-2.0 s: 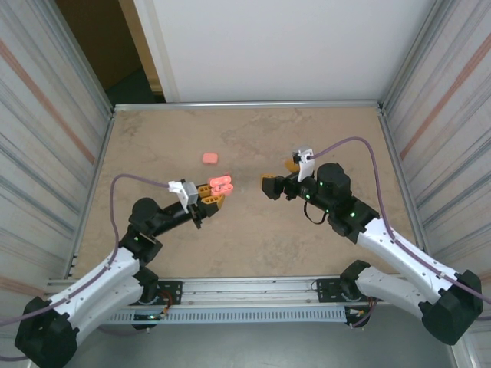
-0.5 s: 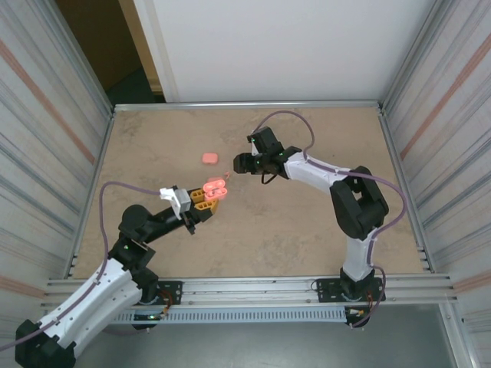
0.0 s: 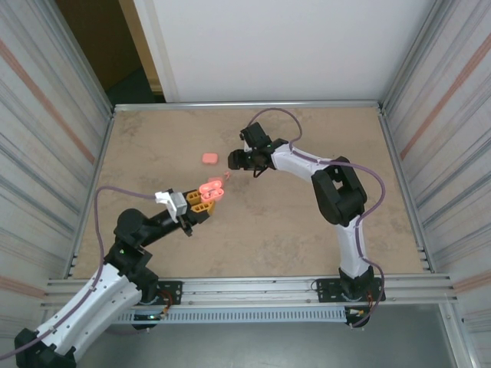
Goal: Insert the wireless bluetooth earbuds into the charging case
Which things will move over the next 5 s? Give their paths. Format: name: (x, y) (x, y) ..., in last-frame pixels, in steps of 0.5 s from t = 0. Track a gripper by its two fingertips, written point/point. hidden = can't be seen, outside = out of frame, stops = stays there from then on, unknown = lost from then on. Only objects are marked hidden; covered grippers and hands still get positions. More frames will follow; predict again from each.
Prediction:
pink charging case: (211, 192) (210, 193) (209, 194) (209, 194) (208, 195) (208, 195) (209, 194) (214, 192) (222, 190) (230, 188) (235, 190)
pink earbud: (227, 175) (227, 175) (227, 175) hidden hidden hidden hidden hidden hidden (252, 177) (245, 180)
robot's left gripper: (212, 196)/(215, 201) (211, 197)/(214, 202) (211, 198)/(214, 203) (210, 198)/(213, 204) (210, 198)/(212, 204) (209, 198)/(212, 204) (209, 198)/(213, 204) (215, 196)/(218, 201) (223, 194)/(226, 199) (230, 191)/(232, 196) (236, 194)/(237, 199)
robot's right gripper: (232, 163)/(246, 163) (226, 164)/(240, 164) (221, 165)/(234, 164) (223, 171)/(232, 169) (224, 173)/(230, 172) (224, 174)/(228, 173) (234, 176)/(238, 175) (251, 168)/(255, 167) (260, 167)/(263, 166) (254, 178)/(257, 175) (246, 181)/(248, 178)

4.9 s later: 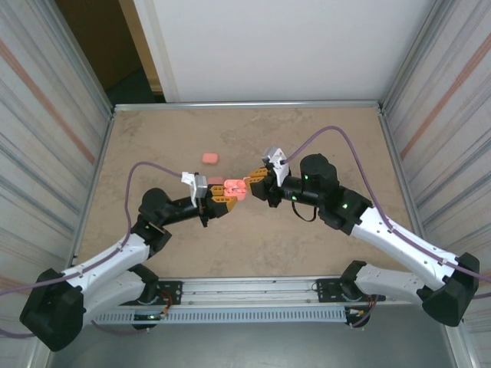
pink earbud: (245, 179) (243, 182) (240, 185) (239, 188) (240, 189) (241, 188) (244, 190) stops
robot's right gripper: (246, 180)/(249, 177) (245, 184)/(248, 180) (243, 187)/(246, 184) (241, 193)/(246, 183) (247, 188)/(263, 166) (265, 180)/(282, 167) (256, 187)/(265, 175) (245, 201)/(251, 187) (244, 200)/(249, 183) stops

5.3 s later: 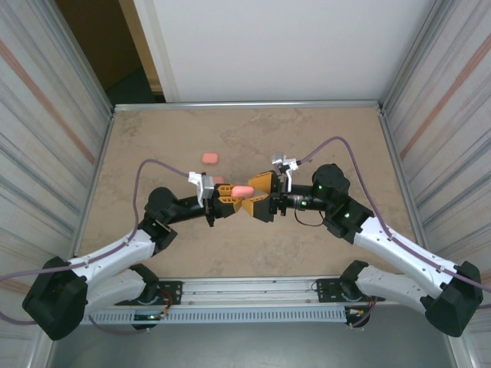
pink charging case: (242, 192) (239, 194) (236, 195) (233, 197) (226, 203) (220, 210) (215, 214) (222, 213) (227, 212) stops
robot's left gripper: (242, 194)/(243, 199) (242, 193)/(243, 198) (238, 196)/(240, 201) (232, 199)/(235, 203) (227, 212)/(230, 213) (219, 216)/(222, 216) (216, 218)/(219, 217) (223, 214)/(227, 213) (219, 215)/(226, 214) (212, 211)/(225, 210) (192, 186)/(209, 185)
robot's right gripper: (243, 203)/(249, 184) (246, 205)/(252, 185) (259, 186)/(273, 176) (267, 180)/(284, 180) (267, 183)/(285, 186) (268, 186)/(287, 189) (269, 186)/(288, 190) (269, 186)/(288, 190) (272, 187)/(291, 191) (283, 181)/(304, 186) (312, 170)/(335, 176)

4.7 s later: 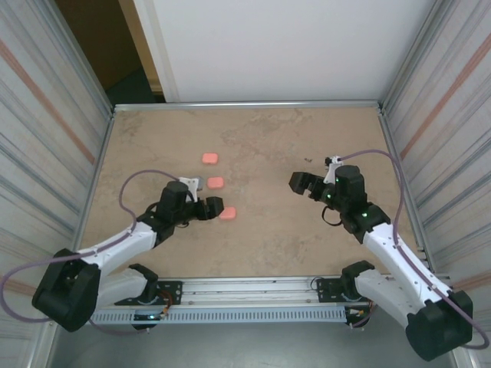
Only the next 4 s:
robot's left gripper: (209, 203)/(223, 203) (175, 176)/(193, 175) (141, 171)/(168, 167) (134, 174)/(162, 171) (143, 173)/(170, 173) (150, 175)/(175, 177) (153, 168)/(178, 170) stops
robot's right gripper: (293, 176)/(314, 181) (326, 167)/(351, 174) (343, 179)/(370, 187) (345, 181)/(372, 188) (339, 177)/(364, 182) (332, 177)/(356, 181) (327, 165)/(351, 167) stops

